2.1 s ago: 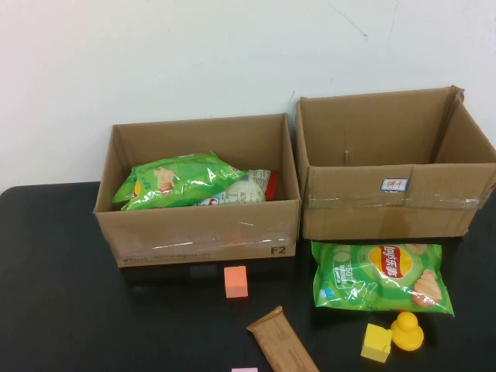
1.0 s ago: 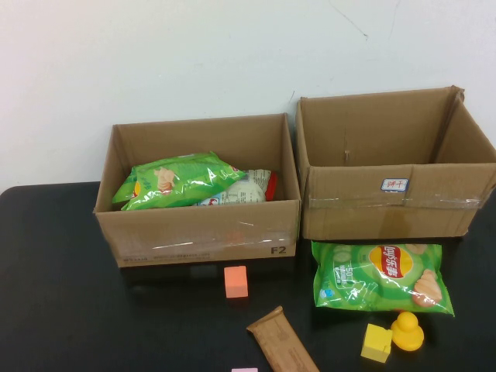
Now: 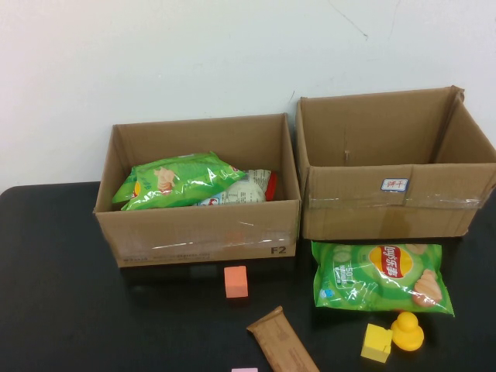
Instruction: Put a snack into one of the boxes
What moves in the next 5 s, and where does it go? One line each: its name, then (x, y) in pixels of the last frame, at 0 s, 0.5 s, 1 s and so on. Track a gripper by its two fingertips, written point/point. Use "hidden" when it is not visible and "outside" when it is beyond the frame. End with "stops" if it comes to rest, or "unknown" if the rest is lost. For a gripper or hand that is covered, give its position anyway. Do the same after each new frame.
robot's right gripper: outside outside outside outside outside (466, 312)/(485, 317) (425, 283)/(449, 281) (419, 305)/(442, 303) (426, 304)/(427, 304) (428, 289)/(428, 289) (406, 302)/(447, 295)

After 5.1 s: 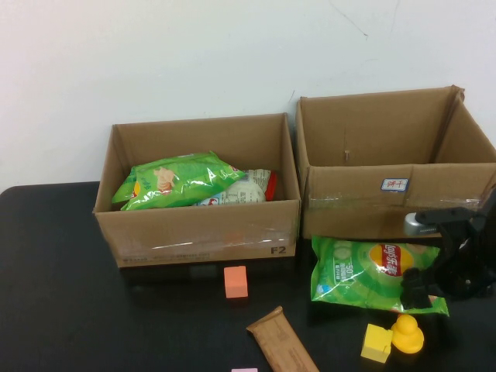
green Lay's chip bag: (377, 275) (363, 268) (372, 274) (372, 277) (360, 270) (353, 270) (347, 234) (288, 176) (236, 136) (258, 168) (258, 168)
yellow rubber duck: (407, 334) (407, 334) (407, 334) (398, 333) stops
robot's left gripper: outside outside outside outside outside outside outside outside outside outside (60, 352)/(60, 352)
robot's right gripper: (405, 302)/(447, 296) (413, 296)/(432, 295) (420, 313)/(421, 313) (398, 306)/(433, 304) (382, 281)/(417, 282) (394, 286)/(395, 286) (391, 235)/(392, 235) (315, 84)/(316, 84) (239, 102)/(252, 106) (263, 109)/(267, 107) (397, 66)/(398, 66)

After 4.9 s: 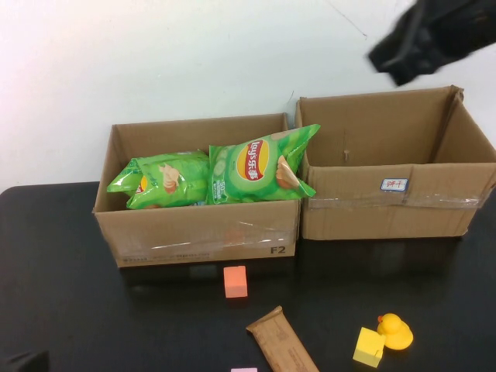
brown snack packet: (284, 346) (284, 346) (284, 346) (284, 346) (286, 348) (291, 350) (296, 351) stops
light pink block: (244, 370) (244, 370) (244, 370) (244, 370) (243, 370) (235, 370) (227, 370) stops
robot's left gripper: (46, 359)/(46, 359) (123, 336)/(123, 336) (216, 369)/(216, 369) (253, 357)/(285, 363) (270, 356)/(317, 360) (280, 358)/(309, 361) (312, 312)/(333, 315) (381, 113)/(403, 115) (347, 254)/(358, 258) (281, 336)/(312, 350) (275, 349)/(314, 363)
robot's right gripper: (373, 61)/(374, 60) (430, 226)/(431, 225) (492, 340)/(493, 339) outside outside outside outside outside outside outside outside

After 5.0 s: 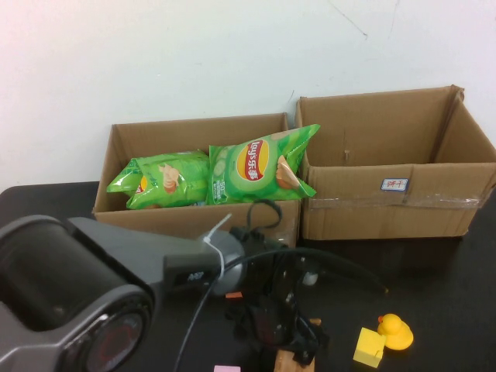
brown snack packet: (296, 351) (301, 352) (306, 354) (308, 355) (308, 356) (311, 357) (315, 360) (319, 363) (323, 363) (346, 322) (394, 183)
yellow cube: (370, 347) (370, 347) (370, 347) (370, 347) (370, 347) (370, 347) (370, 347) (370, 347) (377, 351) stops
light pink block: (227, 370) (227, 370) (227, 370) (226, 370) (223, 370) (220, 370) (217, 370) stops
robot's left gripper: (275, 349)/(314, 363) (287, 362)/outside (291, 370)/outside (300, 370)/outside (294, 365)/outside (311, 329)/(313, 330) (315, 339)/(333, 352) (295, 363)/outside (306, 370)/outside (312, 357)/outside (404, 147)/(433, 169)

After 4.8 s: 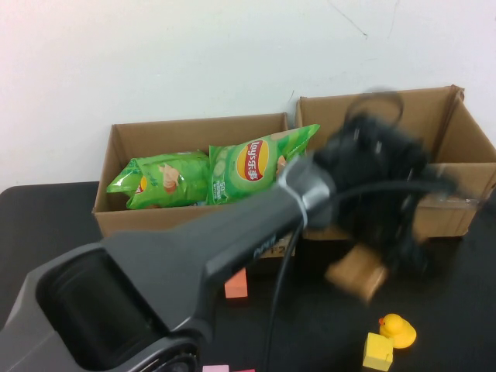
brown snack packet: (377, 257) (421, 72) hidden hidden hidden hidden hidden hidden hidden hidden hidden
robot's left gripper: (368, 251)/(395, 274) (400, 67)/(431, 85) (310, 55)/(345, 69) outside outside (132, 85)/(132, 85) (124, 281)/(124, 281) (127, 298)/(127, 299) (114, 312)/(114, 312) outside outside
robot's right gripper: outside outside outside outside (442, 241)/(442, 241) outside outside outside outside stops

